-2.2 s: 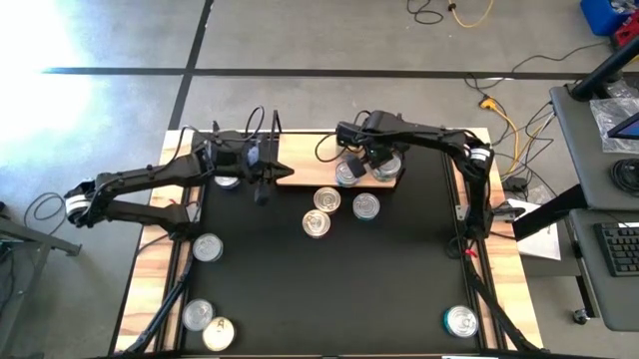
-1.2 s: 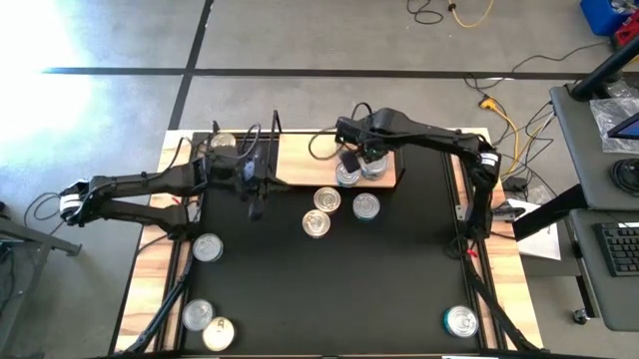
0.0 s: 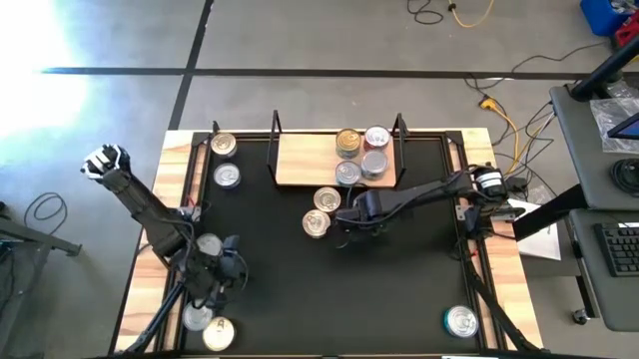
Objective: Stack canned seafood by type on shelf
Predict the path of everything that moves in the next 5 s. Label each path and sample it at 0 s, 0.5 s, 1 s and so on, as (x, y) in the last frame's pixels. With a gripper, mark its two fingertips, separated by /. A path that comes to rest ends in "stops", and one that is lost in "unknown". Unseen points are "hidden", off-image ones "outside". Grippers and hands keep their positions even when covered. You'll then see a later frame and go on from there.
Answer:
silver-lid can with light blue label: hidden hidden (366, 206) (366, 209) (360, 220) (346, 234) (326, 249) (295, 273) (269, 291) (273, 297) (277, 302)
left gripper: (238, 279)/(240, 274) (237, 281)/(240, 276) (237, 279)/(240, 274) (237, 278)/(240, 273) (237, 278)/(240, 273) (237, 276)/(240, 271) (246, 276)/(248, 271) (260, 277)/(262, 272) (254, 295)/(256, 289) (258, 299)/(260, 293) (262, 303)/(264, 297)
right gripper: (352, 221)/(350, 211) (354, 214)/(352, 202) (355, 215)/(352, 198) (356, 217)/(353, 199) (353, 229)/(348, 210) (348, 236)/(339, 217) (338, 246)/(329, 230) (322, 258)/(316, 249) (326, 261)/(321, 251) (324, 271)/(319, 260) (321, 281)/(317, 268)

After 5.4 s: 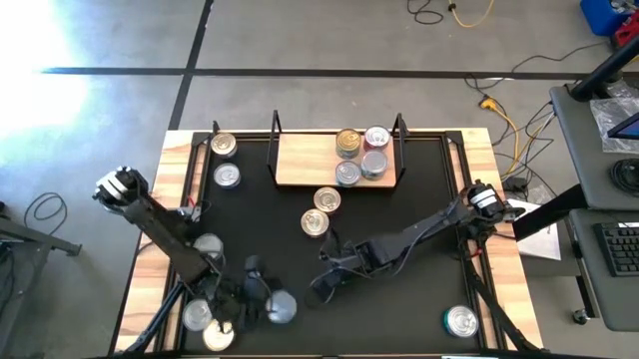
silver-lid can with light blue label: (281, 306) (286, 306) (292, 298) (301, 285) (307, 283) (305, 284) (300, 288) stops
left gripper: (266, 306)/(268, 300) (270, 315)/(272, 309) (277, 310)/(278, 304) (281, 301)/(282, 295) (280, 305)/(281, 299) (282, 301)/(283, 294) (274, 295)/(274, 287) (260, 312)/(260, 298) (272, 311)/(269, 289) (284, 310)/(279, 281) (292, 308)/(285, 275)
right gripper: (318, 288)/(316, 275) (328, 302)/(323, 284) (322, 310)/(316, 289) (318, 307)/(314, 283) (315, 300)/(313, 275) (312, 299)/(309, 272) (309, 303)/(306, 273) (312, 302)/(307, 272) stops

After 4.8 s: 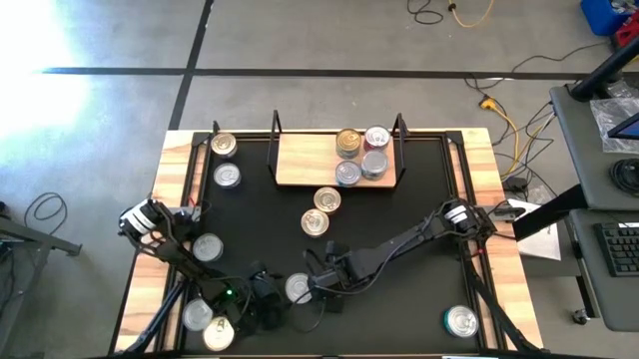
silver-lid can with light blue label: (300, 288) (301, 286) (303, 283) (303, 280) (308, 275) (317, 259) (328, 209) (343, 181) (348, 173) (347, 167) (348, 166)
left gripper: (292, 309)/(285, 275) (295, 306)/(288, 272) (302, 301)/(295, 268) (304, 296)/(298, 265) (309, 291)/(305, 260) (317, 275)/(317, 244) (324, 223)/(330, 195) (336, 193)/(345, 167) (342, 185)/(352, 160) (343, 181)/(352, 155) (345, 179)/(353, 155)
right gripper: (312, 298)/(305, 269) (310, 299)/(303, 269) (306, 299)/(300, 269) (305, 296)/(299, 266) (313, 289)/(307, 260) (332, 272)/(326, 245) (349, 227)/(343, 203) (362, 199)/(358, 177) (363, 182)/(360, 161) (352, 177)/(351, 156) (342, 177)/(341, 155)

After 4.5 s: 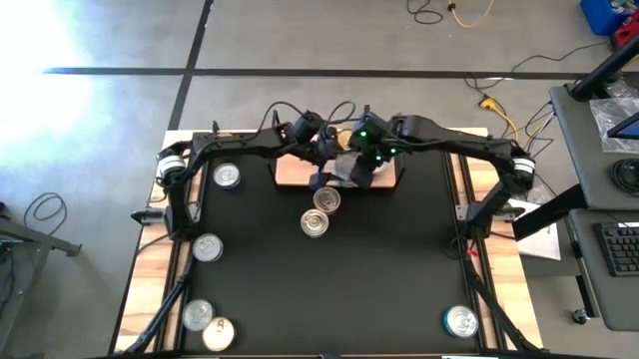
left gripper: (343, 181)/(352, 155) (345, 179)/(353, 155) (345, 179)/(353, 155) (343, 179)/(351, 155) (345, 181)/(352, 156) (345, 182)/(353, 156) (345, 182)/(353, 156) (346, 182)/(354, 157) (346, 182)/(354, 157) (345, 178)/(353, 153) (340, 166)/(342, 139)
right gripper: (352, 177)/(351, 156) (342, 177)/(341, 155) (344, 178)/(342, 156) (342, 178)/(340, 156) (337, 178)/(336, 156) (338, 178)/(337, 156) (337, 177)/(336, 156) (346, 177)/(346, 155) stops

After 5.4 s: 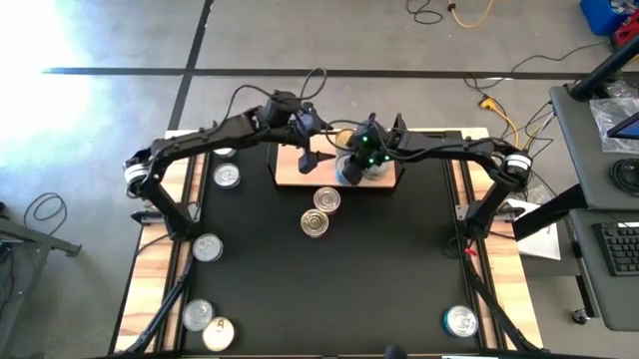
left gripper: (335, 157)/(332, 128) (335, 162)/(333, 132) (333, 167)/(331, 137) (331, 170)/(329, 141) (328, 165)/(324, 136) (326, 163)/(322, 134) (322, 169)/(318, 142) (315, 177)/(309, 155) (317, 177)/(310, 155) (326, 185)/(322, 161) (339, 186)/(337, 165)
right gripper: (342, 177)/(343, 155) (341, 168)/(343, 148) (340, 162)/(343, 144) (339, 155)/(342, 138) (351, 147)/(354, 130) (361, 147)/(363, 130) (361, 150)/(363, 132) (361, 151)/(363, 133) (365, 167)/(365, 147) (373, 200)/(370, 179) (387, 218)/(382, 197)

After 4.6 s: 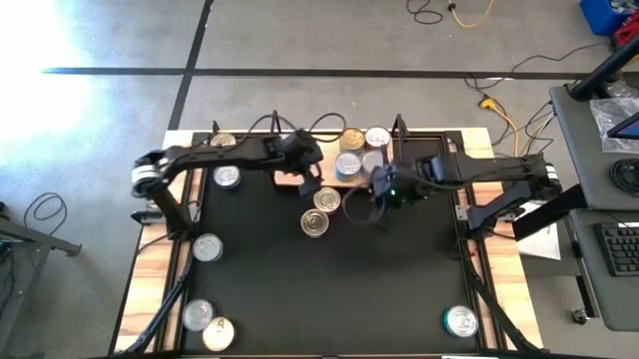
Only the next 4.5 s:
pale gold pull-tab can: (315, 222) (315, 222) (315, 222) (315, 222) (315, 222) (315, 222) (315, 222) (315, 222) (312, 228) (307, 238)
left gripper: (329, 186)/(324, 163) (340, 186)/(338, 165) (343, 186)/(341, 168) (344, 189)/(343, 173) (339, 204)/(340, 188) (308, 222)/(310, 207) (264, 269)/(267, 259) (240, 310)/(242, 304) (231, 319)/(236, 306) (226, 316)/(236, 293)
right gripper: (374, 206)/(371, 185) (389, 222)/(384, 201) (399, 241)/(394, 219) (408, 259)/(404, 237) (416, 278)/(409, 253) (416, 309)/(408, 287) (376, 307)/(369, 288) (330, 257)/(326, 238) (316, 238)/(313, 219) (315, 248)/(311, 229)

